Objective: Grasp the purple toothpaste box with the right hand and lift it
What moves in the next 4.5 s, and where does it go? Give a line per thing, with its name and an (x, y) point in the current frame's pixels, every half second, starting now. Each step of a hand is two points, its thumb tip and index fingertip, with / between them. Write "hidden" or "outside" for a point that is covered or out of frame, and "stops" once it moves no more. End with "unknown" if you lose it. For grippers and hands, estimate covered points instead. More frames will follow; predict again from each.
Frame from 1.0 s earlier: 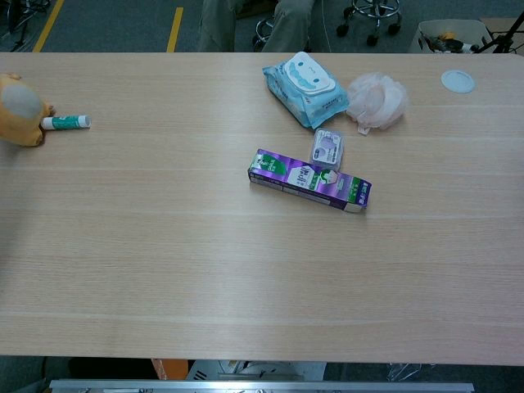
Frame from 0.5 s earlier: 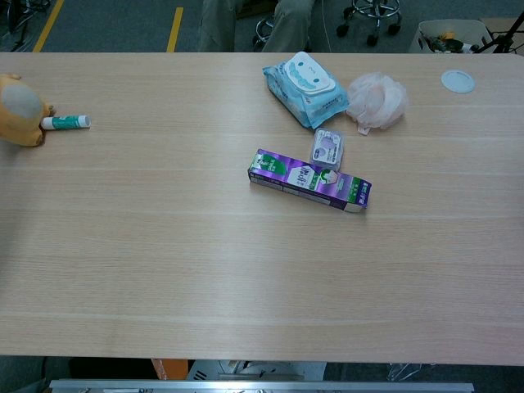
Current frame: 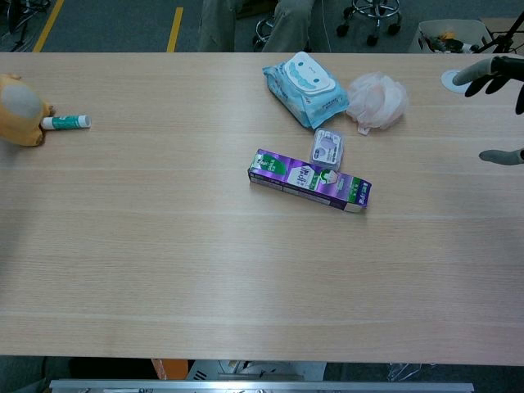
purple toothpaste box: (309, 181) (309, 181) (309, 181) (309, 181) (304, 184) (300, 181) (289, 170) (282, 150) (278, 154) (281, 178)
toothpaste tube with white cap: hidden hidden hidden hidden hidden hidden hidden (317, 172) (382, 194) (395, 199)
five-fingered robot hand: (480, 156)/(454, 81) (368, 166)/(325, 81) (312, 184)/(271, 117) (298, 196)/(259, 133) (286, 208)/(245, 152) (279, 193)/(249, 157) (266, 181)/(238, 141) (260, 157)/(236, 107) (258, 162)/(231, 115) (257, 175)/(224, 124)

